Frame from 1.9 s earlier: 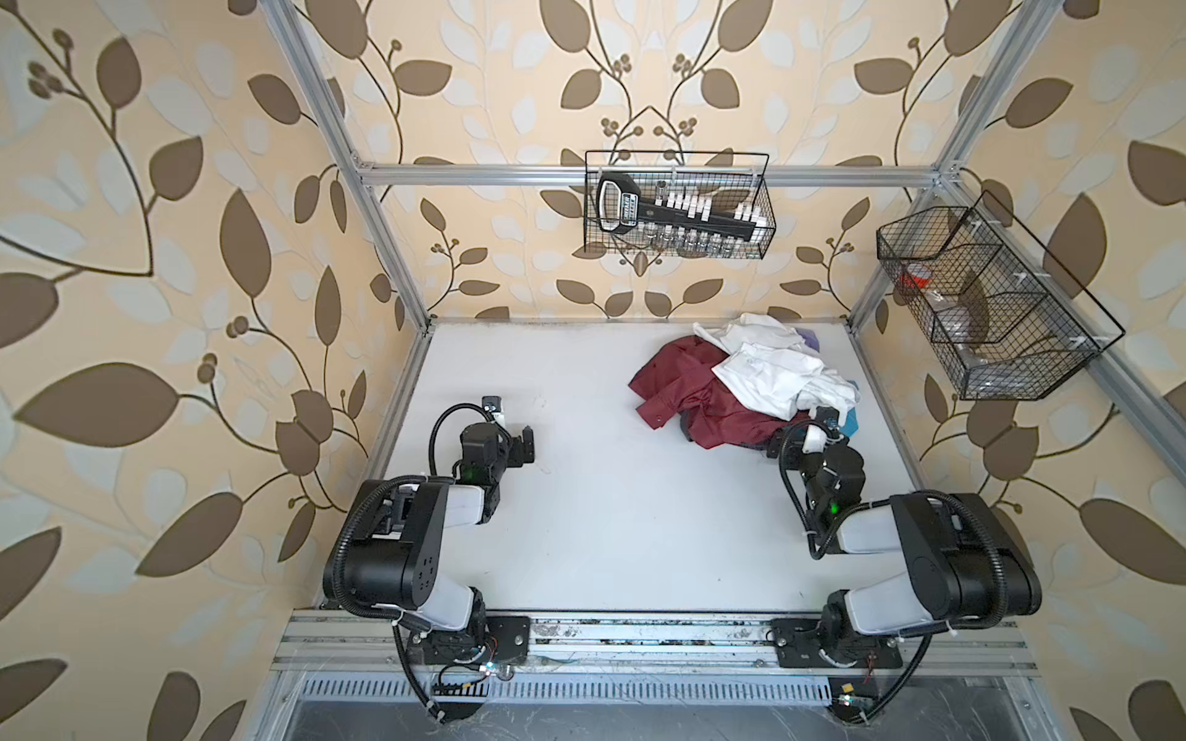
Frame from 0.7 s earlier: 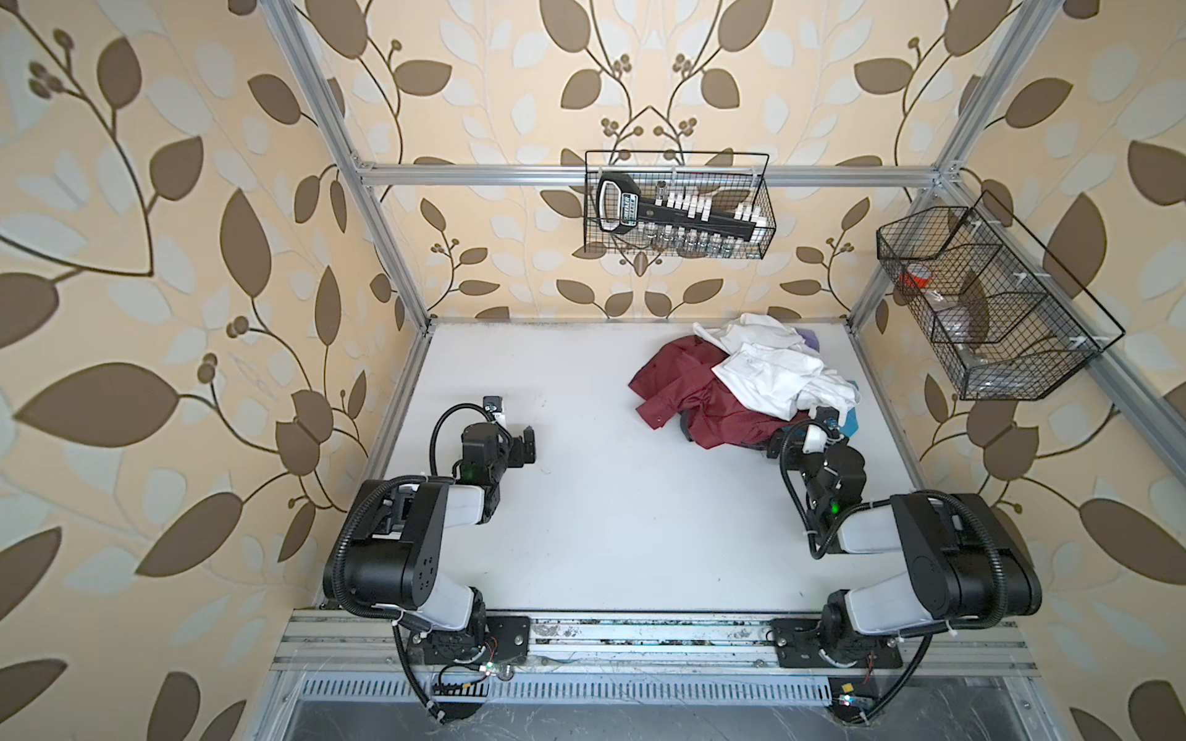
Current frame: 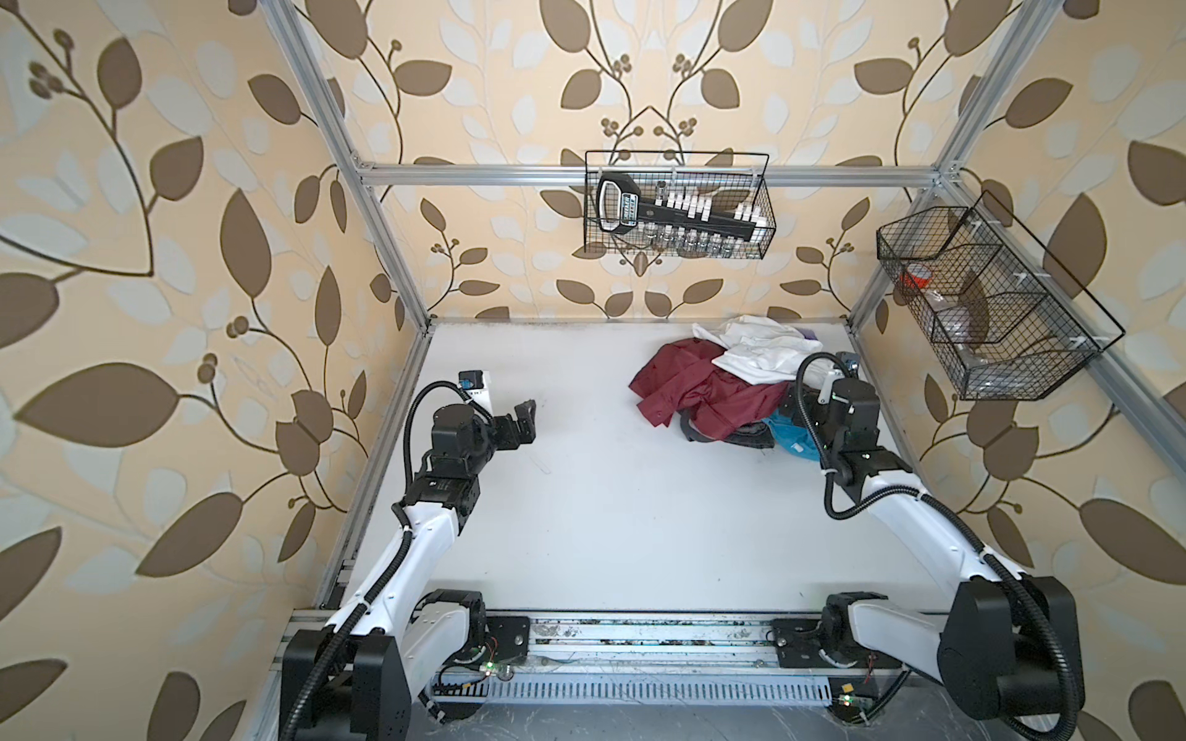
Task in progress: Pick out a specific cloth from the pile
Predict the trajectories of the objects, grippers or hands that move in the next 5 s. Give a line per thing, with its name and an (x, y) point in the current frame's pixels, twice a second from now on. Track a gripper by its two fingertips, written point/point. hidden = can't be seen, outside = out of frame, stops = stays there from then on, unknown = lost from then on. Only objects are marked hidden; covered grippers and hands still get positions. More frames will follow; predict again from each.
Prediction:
maroon shirt: (700, 389) (700, 389) (700, 389) (700, 389) (700, 389) (708, 376) (715, 372) (729, 368) (738, 345) (727, 313) (662, 330)
white cloth: (775, 356) (777, 357) (780, 360) (782, 364) (782, 365) (792, 356) (798, 352) (805, 362) (808, 379) (793, 387) (781, 385)
left gripper: (532, 400)/(534, 430) (564, 427)/(581, 451) (582, 442)/(603, 467) (589, 447)/(606, 477) stops
right gripper: (791, 411)/(802, 389) (786, 411)/(793, 389) (751, 417)/(755, 395) (717, 422)/(719, 403) (723, 417)/(725, 406) (737, 391)/(739, 382) (749, 377)/(751, 368) (768, 362)/(770, 353) (785, 324)/(787, 313) (786, 274)/(791, 266) (700, 280)/(706, 272)

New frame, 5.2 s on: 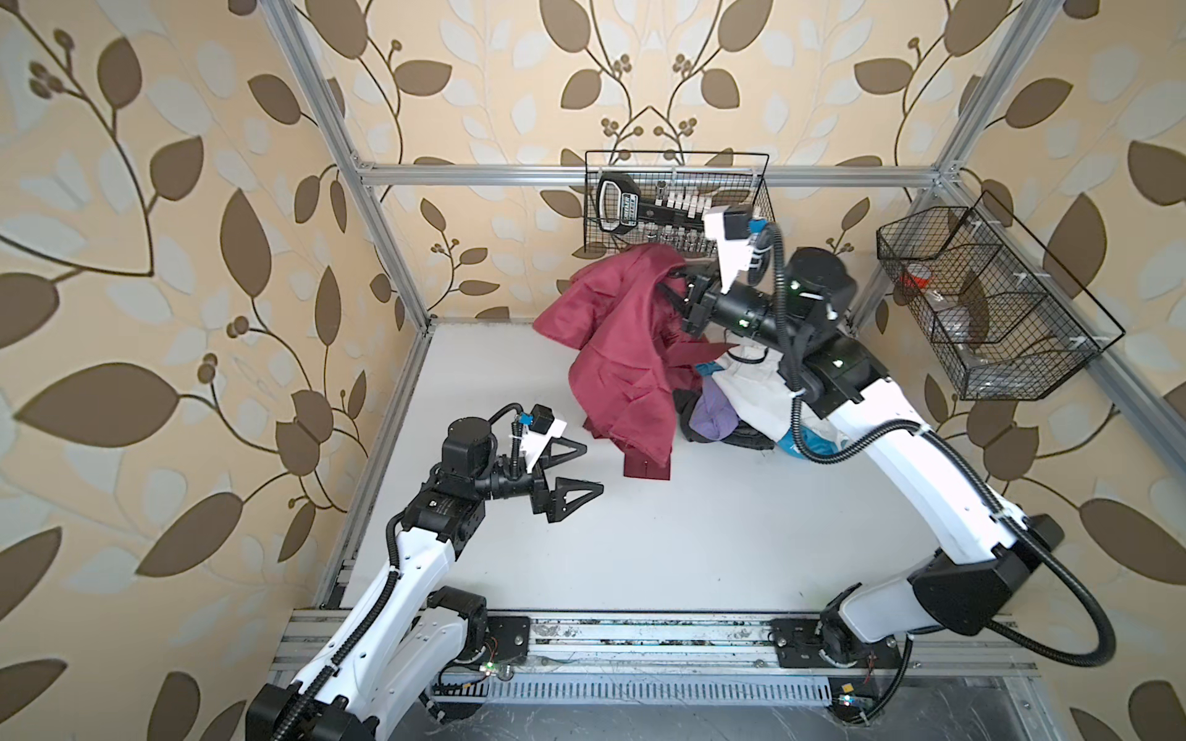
maroon shirt: (632, 345) (595, 408) (585, 426) (565, 426) (516, 416) (505, 406) (518, 406) stops
left gripper: (587, 448)/(604, 487) (586, 450)/(604, 489) (584, 450)/(604, 489) (586, 450)/(604, 489) (586, 450)/(604, 489) (586, 450)/(604, 489) (586, 450)/(604, 490) (581, 450)/(599, 487) (543, 447)/(559, 450) (505, 446)/(522, 446) (507, 434)/(519, 442)
right gripper: (658, 291)/(663, 283) (625, 371)/(628, 363) (618, 412)/(620, 405) (596, 422)/(597, 414) (551, 409)/(553, 401) (539, 403)/(541, 392) (553, 419)/(554, 401) (624, 450)/(618, 430) (746, 429)/(747, 406) (771, 439)/(778, 419) (775, 446)/(785, 426)

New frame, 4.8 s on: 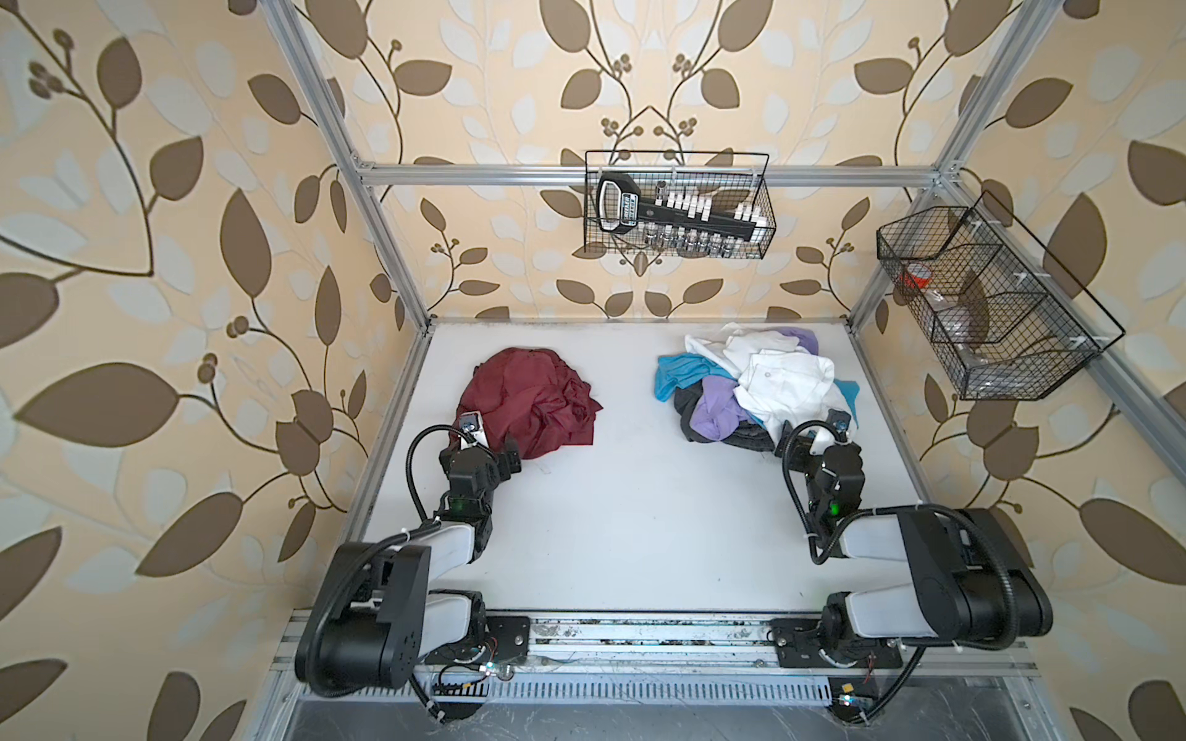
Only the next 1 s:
left gripper: (498, 439)/(513, 439) (524, 424)/(530, 446) (527, 427)/(530, 449)

